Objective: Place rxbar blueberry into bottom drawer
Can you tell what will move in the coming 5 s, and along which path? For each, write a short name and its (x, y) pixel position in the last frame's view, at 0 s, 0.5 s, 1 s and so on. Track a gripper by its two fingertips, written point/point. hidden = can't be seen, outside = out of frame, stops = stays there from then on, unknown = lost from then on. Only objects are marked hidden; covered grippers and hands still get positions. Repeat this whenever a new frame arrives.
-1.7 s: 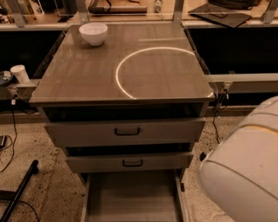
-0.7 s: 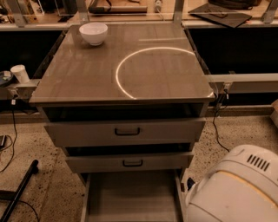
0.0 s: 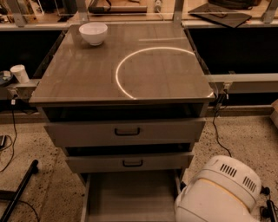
blue rxbar blueberry bar: (185, 189) hidden hidden hidden hidden (169, 214) (171, 214) (172, 212) (173, 211) hidden hidden
white robot gripper: (185, 193)/(189, 188) (184, 195)/(188, 190) (183, 197)/(187, 193) (180, 200)/(185, 196) (174, 206)/(179, 203) (169, 209)/(174, 208) (169, 211)/(173, 210) (170, 210)/(174, 209) (170, 209)/(175, 208) stops

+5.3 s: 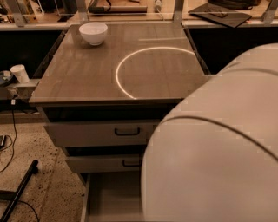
white robot gripper: (169, 207)/(174, 206) (169, 207)/(174, 206) (169, 208)/(174, 207) (166, 207)/(171, 206) (166, 207)/(171, 206) (165, 206)/(170, 205) (163, 205)/(168, 204) (161, 204)/(166, 203) (159, 203)/(164, 202) (158, 203)/(163, 201) (157, 202)/(162, 201)

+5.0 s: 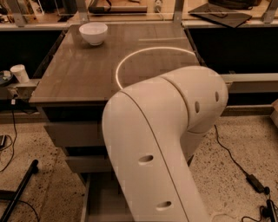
white robot gripper: (157, 202)/(162, 201) (155, 202)/(160, 200) (154, 201)/(159, 200) (152, 200)/(157, 199) (150, 199)/(155, 198) (147, 198)/(151, 197) (144, 198)/(148, 197) (141, 198)/(146, 196) (141, 198)/(146, 197) (140, 199)/(147, 197) (137, 199)/(151, 196)

